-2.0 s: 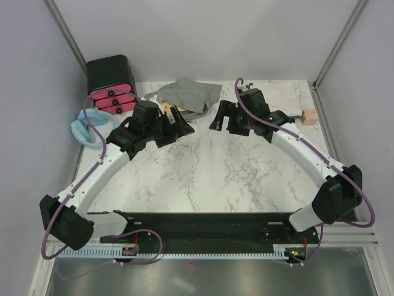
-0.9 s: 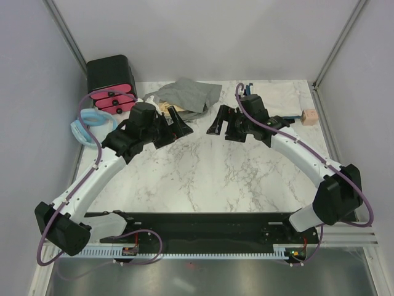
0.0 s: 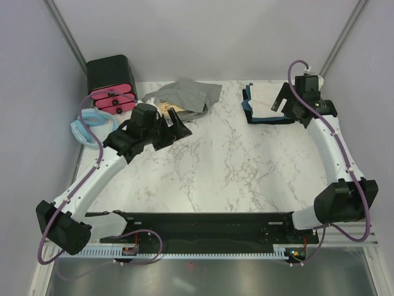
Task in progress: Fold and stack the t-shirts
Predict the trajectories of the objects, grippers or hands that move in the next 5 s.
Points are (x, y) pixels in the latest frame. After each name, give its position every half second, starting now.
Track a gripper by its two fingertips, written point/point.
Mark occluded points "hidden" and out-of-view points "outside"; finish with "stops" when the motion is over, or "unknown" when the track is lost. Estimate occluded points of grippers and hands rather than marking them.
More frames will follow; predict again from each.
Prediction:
robot's left gripper: (174, 141)/(190, 132) (133, 149)/(148, 135) (110, 138)/(127, 129) (86, 139)/(104, 133) (94, 137)/(113, 133) (98, 139)/(116, 135) (100, 142)/(116, 139) (100, 146)/(116, 143) (99, 147)/(115, 144) (100, 143)/(116, 140) (99, 138)/(115, 136)
robot's right gripper: (276, 108)/(296, 117) (258, 119)/(277, 128) (250, 123)/(268, 132) (247, 124)/(265, 133) (244, 131)/(261, 139) (243, 130)/(260, 139) (243, 130)/(260, 139) (242, 130)/(258, 138) (241, 126)/(258, 135) (239, 127)/(255, 135) (236, 126)/(253, 135)

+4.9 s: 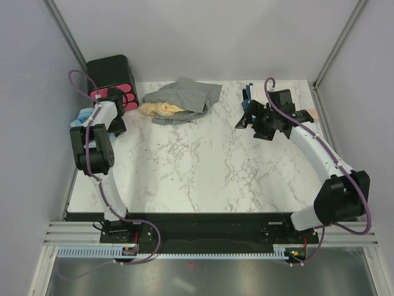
light blue headphones: (94, 127) (94, 126) (96, 132) (97, 137) (113, 137) (145, 131) (183, 121) (196, 117) (203, 108) (210, 101) (218, 102)
robot's left gripper: (99, 139)/(115, 136) (101, 138)/(117, 135) (107, 139)/(116, 137) (112, 141)/(112, 141) (137, 137)/(137, 137) (166, 143)/(166, 143) (207, 135)/(207, 135) (224, 135)/(224, 135) (224, 121)/(224, 121) (234, 104)/(234, 104) (240, 106)/(240, 106)
robot's right gripper: (237, 127)/(253, 135) (235, 126)/(251, 134) (231, 127)/(248, 135) (227, 127)/(244, 135) (228, 134)/(245, 141) (233, 132)/(251, 139) (255, 119)/(274, 128) (260, 118)/(279, 128) (257, 128)/(275, 137) (255, 131)/(273, 141) (254, 137)/(271, 146)

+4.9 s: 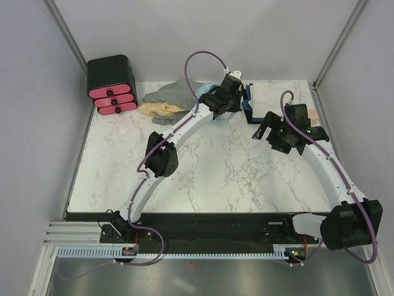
light blue headphones: (217, 102) (222, 102) (223, 102) (223, 102) (222, 102) (222, 101) (222, 101) (222, 101) (222, 101) (223, 98) (227, 91)
robot's left gripper: (239, 107)/(239, 107) (244, 108)/(244, 108) (240, 104)/(245, 105) (235, 107)/(247, 107) (232, 106)/(245, 106) (231, 91)/(244, 92) (202, 108)/(216, 108) (175, 128)/(190, 128) (167, 133)/(182, 133) stops
robot's right gripper: (254, 137)/(271, 146) (253, 139)/(270, 148) (253, 139)/(270, 148) (253, 144)/(270, 153) (253, 145)/(270, 154) (252, 147)/(270, 155) (248, 132)/(266, 137) (229, 104)/(247, 106) (239, 100)/(246, 101) (246, 102)/(246, 102) (246, 100)/(246, 100)

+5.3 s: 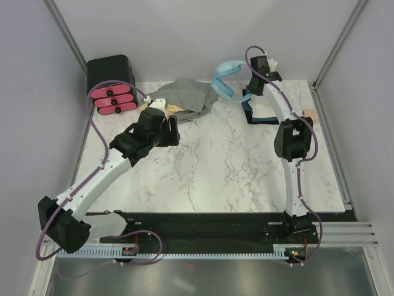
light blue headphones: (234, 81) (228, 86) (222, 90) stops
robot's left gripper: (165, 136)/(179, 135) (165, 136)/(179, 135) (164, 136)/(178, 136) (164, 137)/(178, 137) (158, 121)/(172, 119) (169, 94)/(186, 89) (166, 92)/(180, 86) (165, 97)/(179, 92) (166, 100)/(178, 95) (173, 100)/(173, 100) (171, 93)/(171, 93)
robot's right gripper: (254, 92)/(254, 92) (245, 96)/(245, 96) (234, 98)/(241, 101) (231, 91)/(240, 96) (230, 92)/(241, 96) (233, 130)/(244, 134) (238, 141)/(251, 144) (242, 144)/(255, 147) (244, 146)/(257, 149) (244, 149)/(257, 152) (242, 152)/(254, 155)

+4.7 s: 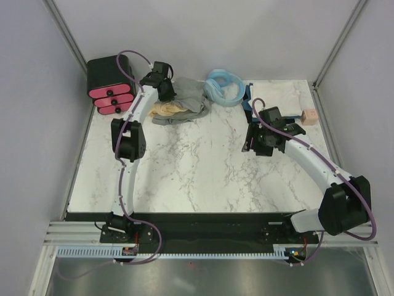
gray t-shirt: (182, 101) (179, 97) (166, 101) (169, 97) (191, 124) (204, 164) (204, 173) (205, 183) stops
yellow t-shirt: (166, 106) (163, 104) (163, 111) (162, 118) (163, 120) (165, 120) (165, 120) (165, 120) (165, 120) (166, 118) (166, 116)
robot's left gripper: (173, 99)/(173, 99) (166, 76)/(166, 76) (149, 57)/(149, 57) (163, 40)/(163, 40) (196, 83)/(196, 83) (190, 139)/(190, 139) (190, 148)/(203, 150) (166, 129)/(175, 128) (177, 129)/(177, 129) (180, 127)/(180, 127) (185, 115)/(185, 115)
robot's right gripper: (243, 150)/(255, 154) (244, 161)/(255, 164) (243, 159)/(254, 162) (243, 157)/(254, 160) (251, 155)/(263, 158) (255, 144)/(267, 148) (255, 141)/(267, 147) (253, 141)/(265, 147) (254, 143)/(266, 150) (255, 150)/(267, 156) (256, 155)/(268, 161)

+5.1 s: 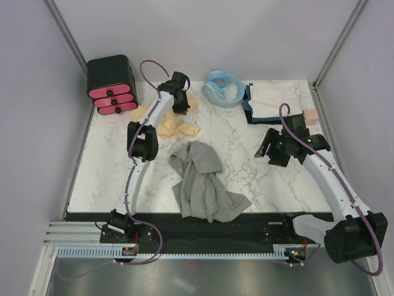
robot's left gripper: (186, 114)/(186, 114) (177, 100)/(188, 97) (128, 69)/(140, 63) (107, 72)/(113, 67) (110, 75)/(113, 73) (108, 76)/(108, 76) (111, 82)/(111, 82) (104, 86)/(104, 86) (103, 98)/(103, 98) (102, 90)/(106, 85) (88, 78)/(91, 73)
robot's right gripper: (256, 155)/(268, 162) (255, 155)/(267, 161) (250, 154)/(262, 159) (242, 150)/(254, 154) (243, 152)/(255, 157) (240, 150)/(252, 155) (239, 146)/(251, 151) (221, 109)/(232, 113) (192, 89)/(200, 92) (183, 73)/(185, 78) (177, 87)/(178, 93)

